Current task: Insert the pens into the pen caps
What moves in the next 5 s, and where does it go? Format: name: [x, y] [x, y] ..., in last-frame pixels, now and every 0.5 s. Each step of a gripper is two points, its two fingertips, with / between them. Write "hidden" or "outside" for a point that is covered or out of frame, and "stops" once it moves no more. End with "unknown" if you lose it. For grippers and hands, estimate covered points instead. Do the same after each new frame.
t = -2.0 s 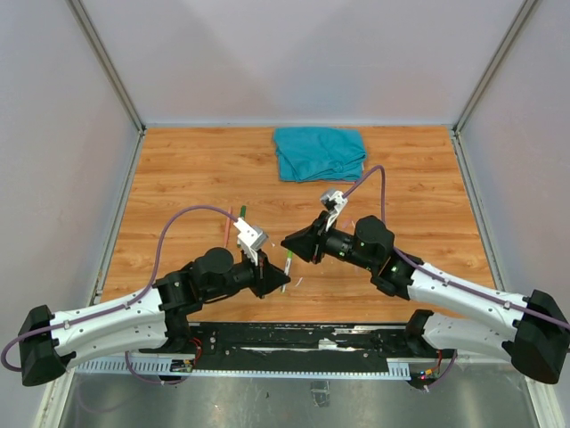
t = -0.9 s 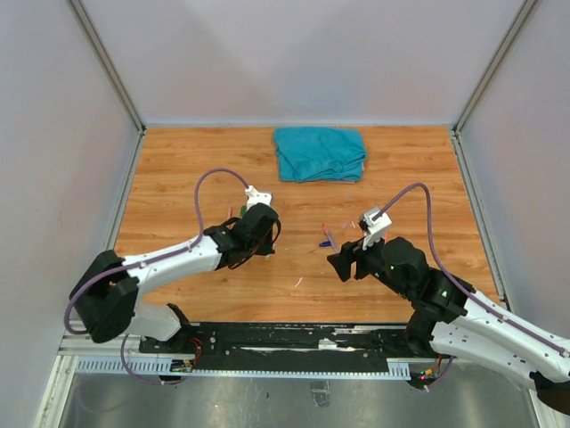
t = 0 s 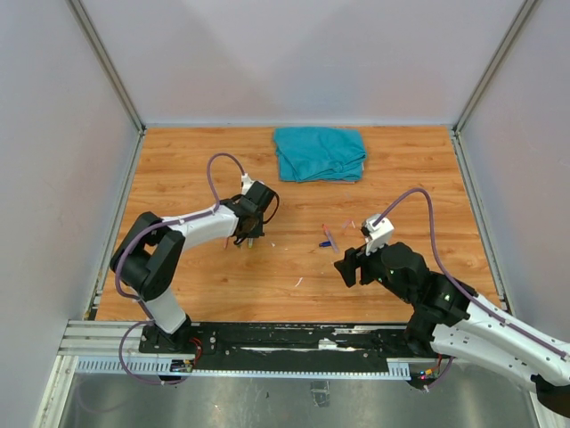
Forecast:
lilac pen with orange tip: [330, 238] [330, 238] [330, 238] [330, 238] [330, 238] [330, 238] [330, 238] [332, 238] [335, 235] [330, 230] [312, 230]
robot's left gripper: [252, 233]/[252, 233] [253, 230]/[255, 231] [253, 230]/[258, 230] [255, 211]/[261, 212] [252, 232]/[257, 233] [243, 236]/[250, 236] [233, 235]/[243, 235] [228, 231]/[239, 230] [234, 236]/[244, 235] [250, 234]/[263, 235] [278, 237]/[290, 242]
robot's right gripper: [336, 262]/[356, 250] [336, 262]/[357, 251] [337, 263]/[358, 251] [336, 260]/[359, 247] [337, 248]/[354, 241] [328, 236]/[340, 232] [326, 233]/[334, 231] [327, 237]/[333, 235] [330, 236]/[333, 235] [330, 228]/[332, 227] [312, 225]/[313, 225]

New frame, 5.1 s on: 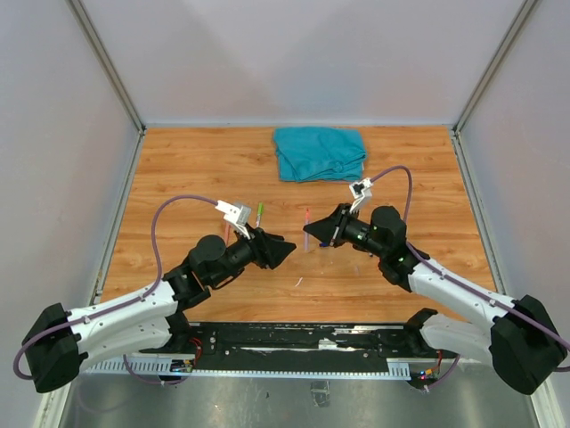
lilac pen with orange tip: [306, 230] [294, 231] [290, 235] [290, 238] [284, 242] [278, 246] [275, 247] [274, 247] [273, 248] [271, 248] [264, 244]
robot's left gripper: [284, 238]/[295, 244] [290, 240]/[298, 244] [291, 241]/[298, 244] [294, 241]/[295, 242] [285, 245]/[286, 245] [280, 250]/[280, 250] [277, 249]/[278, 250] [276, 250]/[277, 251] [276, 252]/[276, 252] [275, 251]/[275, 251] [266, 244]/[267, 245]
robot's right gripper: [305, 226]/[307, 226] [292, 227]/[293, 227] [289, 232]/[290, 232] [290, 236]/[291, 235] [312, 229]/[326, 225] [338, 222]/[361, 221] [338, 222]/[359, 224] [341, 225]/[360, 228] [345, 225]/[353, 226] [347, 230]/[351, 230] [325, 234]/[327, 233]

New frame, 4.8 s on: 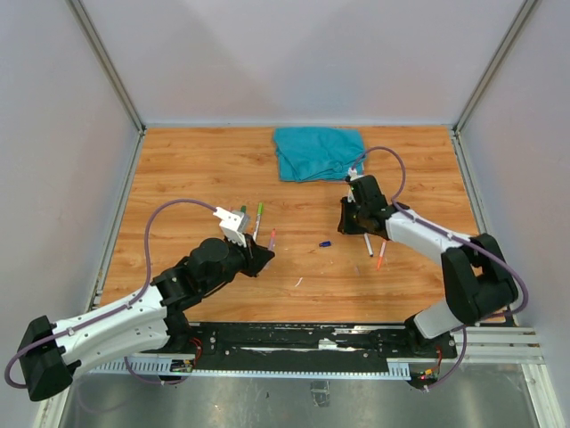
lilac pen with orange tip: [270, 249] [257, 239] [242, 229] [230, 226] [223, 225] stops
robot's left gripper: [272, 251]/[272, 252] [260, 238]/[261, 239] [246, 230]/[246, 230] [230, 226]/[231, 226] [227, 227]/[228, 227] [224, 227]/[224, 227] stops
robot's right gripper: [340, 229]/[343, 229] [302, 252]/[304, 250] [295, 262]/[296, 258] [306, 280]/[307, 277] [306, 282]/[307, 273] [299, 251]/[318, 234] [308, 244]/[336, 249] [302, 252]/[329, 258] [299, 261]/[325, 267] [299, 264]/[319, 268] [303, 265]/[316, 268]

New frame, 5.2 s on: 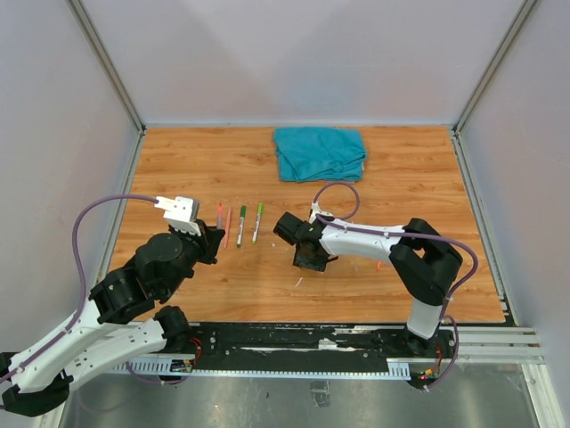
robot's right gripper: [304, 265]/[315, 268] [306, 257]/[318, 256] [299, 263]/[306, 254] [302, 274]/[306, 263] [304, 283]/[307, 272] [301, 283]/[306, 265] [293, 263]/[314, 244] [293, 262]/[321, 257] [295, 267]/[320, 272] [300, 274]/[316, 277] [301, 276]/[310, 278]

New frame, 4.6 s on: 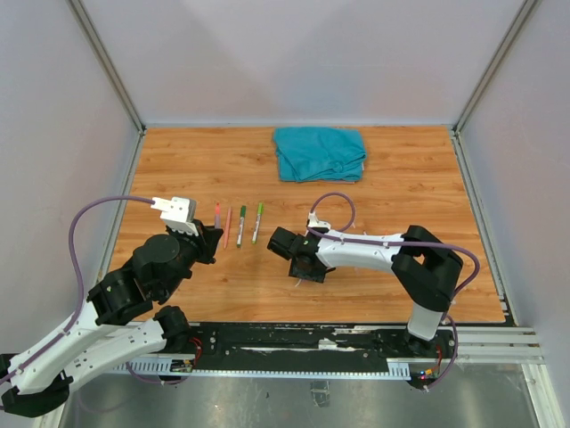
lilac pen with orange tip: [217, 226] [217, 226] [230, 226] [260, 239] [300, 262] [303, 263] [306, 263] [308, 264] stops
translucent lilac pen cap: hidden hidden hidden hidden [330, 256] [334, 245] [338, 233] [340, 223] [332, 228] [325, 232] [322, 235]
robot's left gripper: [220, 228]/[221, 228] [220, 228]/[221, 228] [223, 227]/[224, 227] [269, 241]/[269, 242] [302, 264]/[302, 264] [315, 278]/[316, 278] [318, 273]/[318, 273] [313, 267]/[313, 267] stops
robot's right gripper: [300, 275]/[315, 278] [301, 276]/[308, 277] [310, 272]/[313, 273] [319, 262]/[321, 261] [329, 260]/[331, 259] [333, 252]/[335, 250] [331, 233]/[333, 232] [337, 223]/[339, 222] [331, 225]/[332, 224] [323, 234]/[324, 233] [320, 236]/[322, 235]

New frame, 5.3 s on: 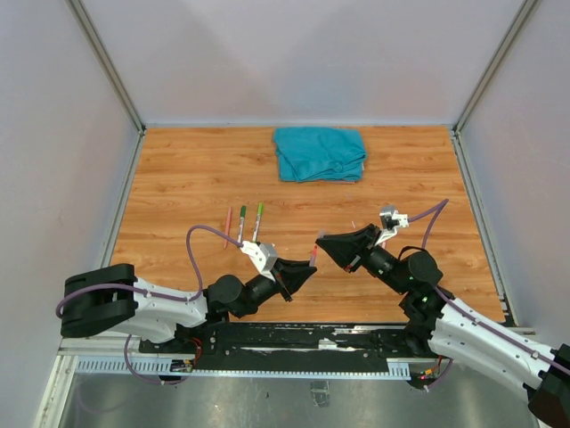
lilac pen with orange tip: [311, 263] [311, 263] [312, 264] [312, 264] [312, 264] [312, 264] [312, 264] [311, 265] [311, 269] [310, 272] [308, 278]
translucent lilac pen cap: [320, 236] [320, 237] [320, 239] [317, 242] [317, 248] [316, 249] [317, 248] [317, 248] [317, 253] [316, 257] [314, 262]
robot's left gripper: [315, 266]/[316, 266] [315, 266]/[316, 266] [315, 267]/[316, 268] [315, 267]/[316, 267] [315, 268]/[315, 269] [315, 266]/[316, 267] [315, 266]/[316, 266] [315, 266]/[316, 266] [315, 265]/[315, 266] [313, 272]/[314, 273] [311, 278]/[312, 278]
robot's right gripper: [318, 238]/[319, 237] [317, 239]/[318, 238] [316, 242]/[317, 240] [315, 244]/[316, 242] [314, 249]/[315, 248] [317, 260]/[324, 248] [330, 241]/[344, 231] [310, 237]/[322, 230] [308, 239]/[309, 238] [309, 251]/[311, 250] [308, 258]/[309, 257]

